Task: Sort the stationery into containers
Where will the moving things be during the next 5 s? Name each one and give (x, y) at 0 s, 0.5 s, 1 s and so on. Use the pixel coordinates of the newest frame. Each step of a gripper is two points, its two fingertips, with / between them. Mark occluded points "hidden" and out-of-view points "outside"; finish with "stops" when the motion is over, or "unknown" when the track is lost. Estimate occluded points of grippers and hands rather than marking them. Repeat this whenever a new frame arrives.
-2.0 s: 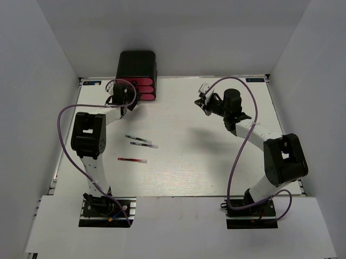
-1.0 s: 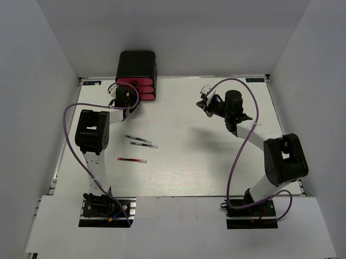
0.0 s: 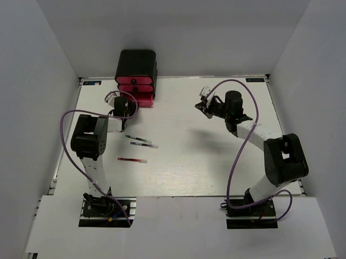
green pen: (138, 139) (138, 139) (138, 139) (138, 139) (138, 139) (138, 139) (138, 139) (139, 138) (142, 125) (135, 98) (136, 100)
robot's left gripper: (135, 108)/(137, 105) (132, 116)/(139, 108) (126, 121)/(126, 121) (117, 151)/(122, 143) (116, 160)/(121, 152) (117, 163)/(122, 154) (118, 164)/(123, 154) (119, 164)/(124, 154) (125, 168)/(130, 157) stops
robot's right gripper: (195, 106)/(195, 105) (188, 124)/(189, 114) (167, 139)/(167, 139) (140, 139)/(141, 137) (138, 142)/(138, 140) (137, 138)/(138, 136) (140, 140)/(141, 137) (142, 139)/(142, 139) (147, 122)/(147, 122) (137, 90)/(137, 90) (139, 101)/(139, 98)

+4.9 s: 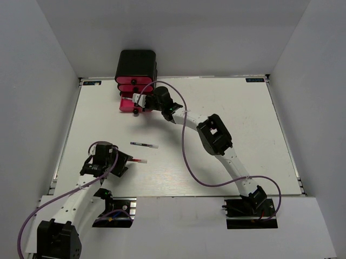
blue pen: (144, 145) (144, 145) (144, 145) (144, 145) (144, 145) (144, 145) (144, 145) (144, 145) (144, 145) (142, 146) (141, 133)
red pen: (132, 160) (132, 160) (132, 160) (133, 160) (134, 137) (137, 102) (137, 99) (137, 102) stops
robot's left gripper: (127, 167)/(132, 157) (127, 170)/(132, 159) (127, 166)/(132, 156) (132, 160)/(132, 158) (132, 133)/(133, 132) (136, 103)/(136, 101) (135, 99)/(136, 97) (130, 105)/(135, 93) (106, 130)/(116, 116) (105, 150)/(114, 135) (109, 159)/(117, 144)
robot's right gripper: (139, 100)/(139, 100) (141, 105)/(142, 99) (162, 110)/(163, 105) (171, 125)/(173, 119) (172, 138)/(174, 127) (175, 139)/(175, 139) (175, 143)/(176, 138) (158, 139)/(158, 130) (149, 150)/(148, 142) (145, 149)/(144, 145) (148, 145)/(148, 145)

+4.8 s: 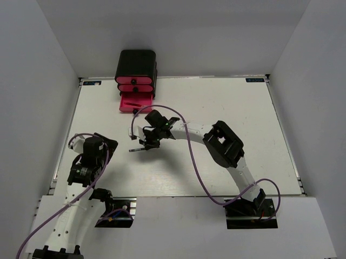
blue pen: (143, 149) (138, 111) (136, 99) (136, 98) (138, 100) (138, 99) (138, 99) (138, 97) hidden hidden hidden
robot's left gripper: (106, 157)/(114, 142) (112, 159)/(121, 144) (115, 159)/(124, 145) (117, 159)/(125, 145) (118, 157)/(127, 143) (132, 138)/(132, 138) (135, 122)/(135, 122) (133, 119)/(136, 112) (136, 114)/(138, 105) (138, 110)/(140, 100) (138, 109)/(141, 98)
robot's right gripper: (146, 148)/(146, 148) (143, 112)/(143, 112) (136, 103)/(136, 103) (138, 99)/(138, 98) (139, 101)/(140, 96) (167, 102)/(167, 102) (186, 113)/(186, 113) (191, 111)/(191, 111) (193, 112)/(193, 112) (194, 111)/(194, 111) (196, 110)/(196, 110)

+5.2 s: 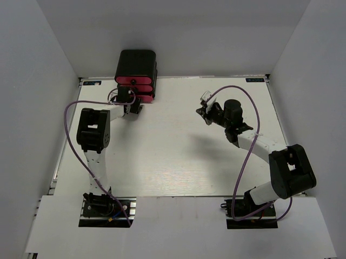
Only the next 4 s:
robot's left gripper: (140, 108)/(141, 103) (139, 110)/(140, 106) (131, 114)/(133, 108) (131, 110)/(132, 103) (132, 108)/(132, 107) (134, 107)/(135, 105) (134, 107)/(136, 98) (136, 109)/(136, 108) (133, 132)/(141, 121)
robot's right gripper: (197, 110)/(197, 110) (197, 112)/(197, 112) (197, 112)/(197, 112) (198, 111)/(198, 111) (199, 111)/(199, 111) (199, 112)/(199, 112) (199, 112)/(199, 112) (199, 113)/(199, 113) (193, 123)/(203, 111)

